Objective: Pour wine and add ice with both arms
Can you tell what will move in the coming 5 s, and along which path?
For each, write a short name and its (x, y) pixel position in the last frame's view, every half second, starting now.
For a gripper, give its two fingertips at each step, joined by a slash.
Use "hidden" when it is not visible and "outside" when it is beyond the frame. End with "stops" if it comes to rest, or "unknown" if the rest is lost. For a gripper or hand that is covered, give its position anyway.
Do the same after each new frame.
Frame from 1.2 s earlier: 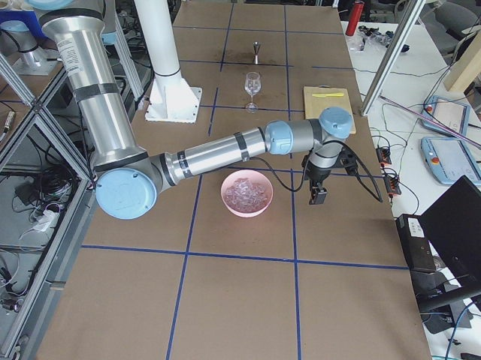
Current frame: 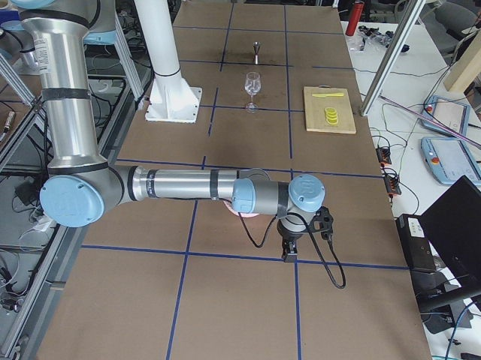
robot's left gripper: outside/(270, 1) outside/(269, 1) outside outside outside outside outside outside outside outside outside
robot's right gripper: (282, 228)/(285, 255) (286, 231)/(288, 258) (289, 229)/(289, 257) stops

